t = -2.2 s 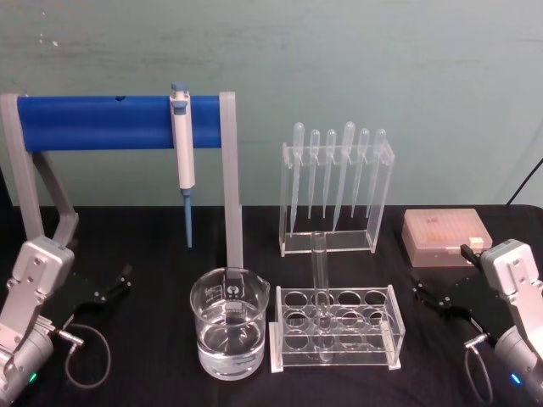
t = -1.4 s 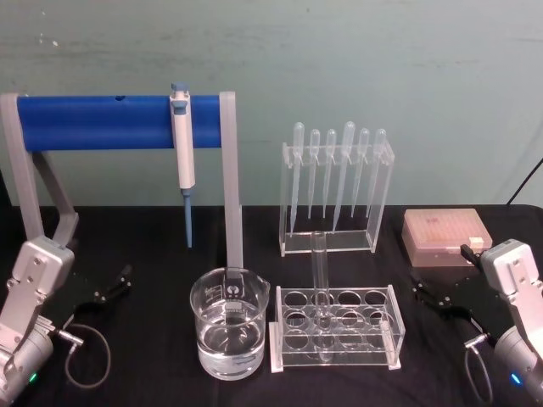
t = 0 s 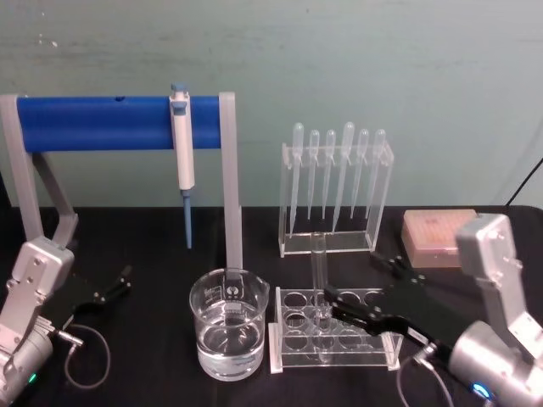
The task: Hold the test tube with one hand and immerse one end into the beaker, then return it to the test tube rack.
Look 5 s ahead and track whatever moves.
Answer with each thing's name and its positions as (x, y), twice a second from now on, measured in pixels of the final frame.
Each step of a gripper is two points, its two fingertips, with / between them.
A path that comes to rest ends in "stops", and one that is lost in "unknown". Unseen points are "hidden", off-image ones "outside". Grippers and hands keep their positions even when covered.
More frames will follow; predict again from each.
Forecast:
glass test tube: (322, 298) (322, 298) (322, 298) (326, 296) (330, 279) (334, 260) (339, 240) (331, 234) (321, 230) (310, 227) (255, 221)
robot's right gripper: (328, 291)/(372, 258) (288, 277)/(329, 253) (296, 269)/(321, 254) (312, 261)/(322, 255) (316, 238)/(326, 231) (322, 207)/(333, 199) (325, 204)/(337, 196) (325, 204)/(336, 196) (325, 204)/(336, 196) (302, 197)/(313, 189) (227, 187)/(239, 178)

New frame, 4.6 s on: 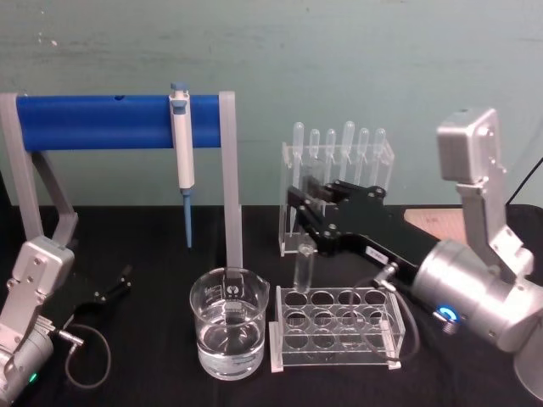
glass test tube: (308, 226) (242, 220) (231, 239) (230, 266) (232, 283) (234, 290) stops
robot's right gripper: (288, 193)/(300, 185) (220, 188)/(232, 179) (212, 210)/(223, 200) (212, 239)/(223, 229) (215, 260)/(226, 250) (218, 270)/(229, 260) stops

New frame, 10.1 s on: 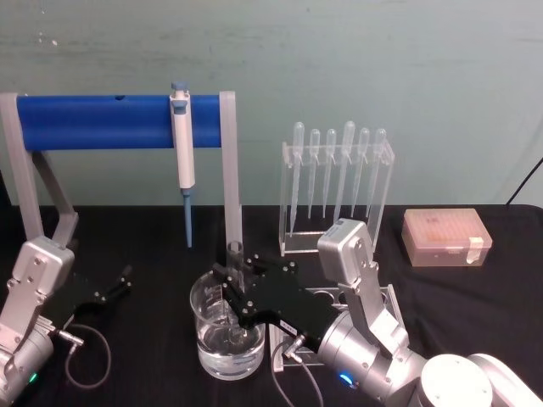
glass test tube: (236, 293) (236, 293) (236, 293) (236, 293) (236, 293) (235, 290) (232, 270) (229, 216) (307, 196) (325, 230) (334, 257)
robot's right gripper: (218, 269)/(229, 260) (218, 269)/(229, 260) (218, 269)/(229, 260) (218, 269)/(229, 260) (218, 269)/(229, 260) (218, 269)/(229, 260) (214, 241)/(225, 231) (211, 183)/(223, 172) (297, 162)/(309, 153) (320, 203)/(332, 194) (318, 229)/(330, 221)

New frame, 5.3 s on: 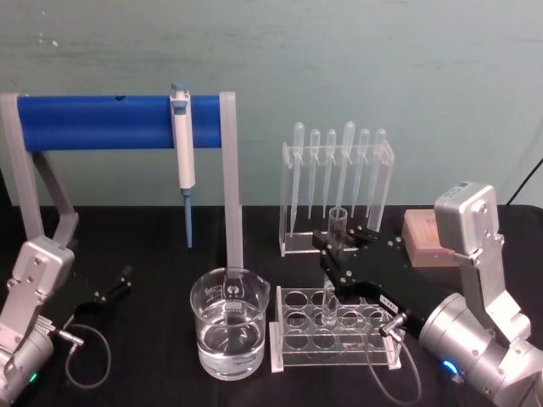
glass test tube: (333, 267) (332, 273) (332, 278) (332, 283) (330, 290) (327, 296) (322, 298) stops
robot's right gripper: (318, 238)/(330, 230) (317, 244)/(328, 236) (318, 249)/(330, 241) (318, 253)/(330, 246) (316, 260)/(327, 253) (314, 267)/(325, 260) (307, 273)/(327, 261) (297, 232)/(344, 203) (395, 190)/(455, 165) (404, 248)/(457, 217) (406, 254)/(458, 221)

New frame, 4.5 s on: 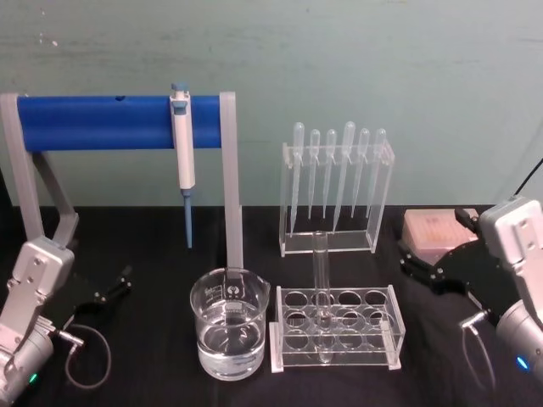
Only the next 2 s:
robot's right gripper: (404, 248)/(457, 217) (406, 254)/(458, 221) (403, 258)/(455, 226) (423, 288)/(475, 261) (434, 289)/(487, 265)

